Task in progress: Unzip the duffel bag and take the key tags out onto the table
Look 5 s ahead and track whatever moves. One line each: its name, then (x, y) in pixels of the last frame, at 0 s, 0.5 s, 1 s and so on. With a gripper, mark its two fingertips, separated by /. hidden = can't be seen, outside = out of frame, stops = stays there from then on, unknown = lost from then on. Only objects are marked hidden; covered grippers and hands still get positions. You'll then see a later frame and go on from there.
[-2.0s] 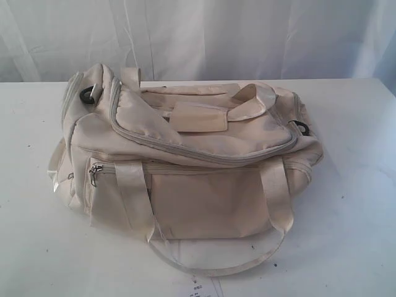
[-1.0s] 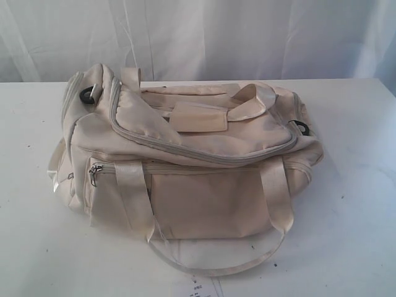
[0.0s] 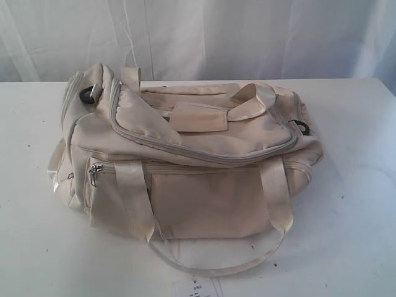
beige duffel bag: (184, 158) (184, 158) (184, 158) (186, 160) (192, 168) (199, 186) stops
robot's left gripper: outside (77, 127)/(78, 127) (86, 122)/(88, 122) (94, 121)/(96, 121) (101, 116)/(102, 116) (113, 99)/(114, 99) (145, 95)/(155, 97) (276, 115)/(302, 109) (282, 124)/(306, 117) (279, 128)/(313, 112) (288, 131)/(316, 120)
robot's right gripper: outside (319, 104)/(327, 104) (251, 82)/(282, 83) (242, 102)/(246, 102) (248, 59)/(249, 59) (248, 70)/(248, 70) (232, 57)/(262, 61) (329, 60)/(372, 56) stops

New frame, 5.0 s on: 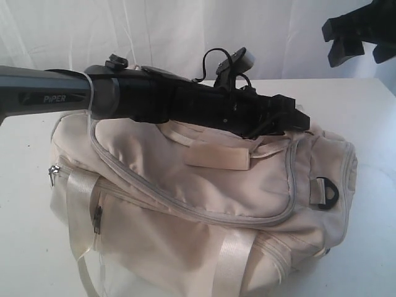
robot's left gripper: (288, 131)/(316, 120) (268, 86)/(270, 85) (264, 75)/(266, 74) (263, 77)/(265, 76) (263, 78)/(265, 77) (264, 79)/(266, 79) (263, 77)/(265, 76) stops
robot's right gripper: (330, 62)/(373, 59) (326, 81)/(356, 80) (278, 105)/(309, 108) (285, 113)/(309, 106) (293, 125)/(311, 109) (288, 131)/(290, 129) (298, 103)/(298, 103) (296, 105)/(297, 104) (283, 116)/(289, 111) (266, 119)/(273, 114) (264, 143)/(276, 130)

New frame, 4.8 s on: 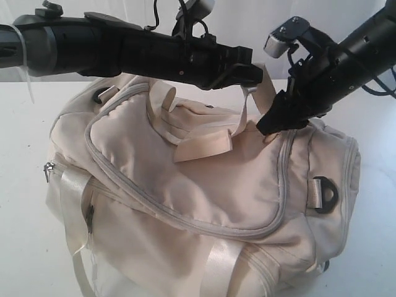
robot's left gripper: (262, 76)/(264, 75) (259, 79)/(261, 78) (256, 80)/(258, 80) (251, 76)/(253, 76) (250, 76)/(252, 75) (240, 73)/(241, 73) (235, 75)/(237, 74) (235, 75)/(236, 74) (234, 79)/(236, 78) (208, 69)/(241, 69) (198, 105)/(199, 106)
robot's right gripper: (258, 131)/(270, 118) (275, 143)/(276, 141) (286, 108)/(287, 107) (291, 109)/(292, 109) (285, 170)/(286, 170) (295, 222)/(296, 221) (271, 265)/(272, 264) (218, 281)/(219, 280) (193, 284)/(196, 281) (210, 284)/(245, 239) (297, 196)/(338, 169)

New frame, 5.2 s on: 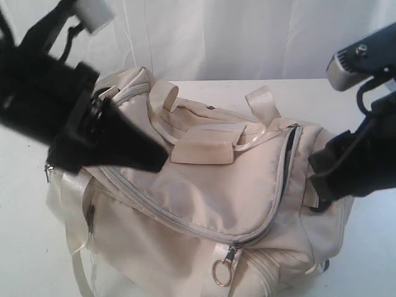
robot's left gripper: (166, 154)/(167, 155) (171, 260)/(173, 263) (214, 260)/outside (210, 251)/(244, 289) (228, 264)/(249, 288) (232, 269)/(253, 296) (230, 277)/outside (211, 247)/(228, 271) (206, 239)/(222, 264) (210, 254)/(213, 258) (197, 264)/(199, 267)
robot's right gripper: (313, 169)/(350, 149) (276, 173)/(305, 158) (270, 180)/(300, 166) (261, 181)/(292, 169) (259, 186)/(290, 174) (258, 193)/(289, 182) (258, 193)/(289, 182) (257, 191)/(288, 180) (245, 208)/(281, 199) (264, 204)/(267, 203) (276, 204)/(278, 204)

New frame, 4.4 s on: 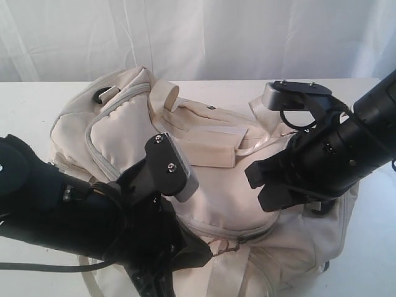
beige duffel bag: (199, 189) (199, 189) (199, 189) (199, 189) (199, 189) (199, 189) (199, 189) (199, 189) (200, 189) (203, 192) (205, 194)
robot's left gripper: (210, 254)/(213, 258) (201, 259)/(204, 263) (189, 236)/(192, 240) (133, 200)/(135, 202) (75, 170)/(77, 171) (60, 137)/(63, 138) (61, 144)/(64, 146) (62, 142)/(65, 143) (68, 141)/(71, 143) (79, 112)/(82, 113) (102, 101)/(105, 102)
robot's right gripper: (258, 204)/(270, 203) (276, 204)/(278, 204) (277, 204)/(279, 204) (278, 204)/(279, 204) (280, 204)/(281, 204) (279, 194)/(285, 192) (203, 151)/(232, 126) (103, 198)/(122, 155) (121, 185)/(122, 182) (140, 198)/(141, 196) (149, 216)/(150, 213)

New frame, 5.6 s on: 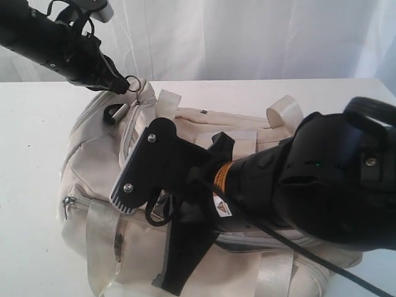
robot's left gripper: (125, 86)/(127, 86) (135, 79)/(137, 79) (126, 111)/(127, 112) (111, 77)/(112, 78) (110, 84)/(111, 85) (110, 80)/(112, 81) (131, 71)/(132, 71) (111, 62)/(139, 77) (74, 55)/(100, 70) (58, 159)/(59, 160) (76, 182)/(78, 183)
robot's right gripper: (160, 218)/(161, 215) (162, 217)/(163, 214) (169, 228)/(170, 225) (91, 187)/(127, 149) (94, 182)/(117, 153) (125, 180)/(130, 174) (129, 184)/(132, 181) (129, 185)/(132, 182) (134, 178)/(161, 147) (225, 239)/(238, 195) (252, 254)/(253, 208)

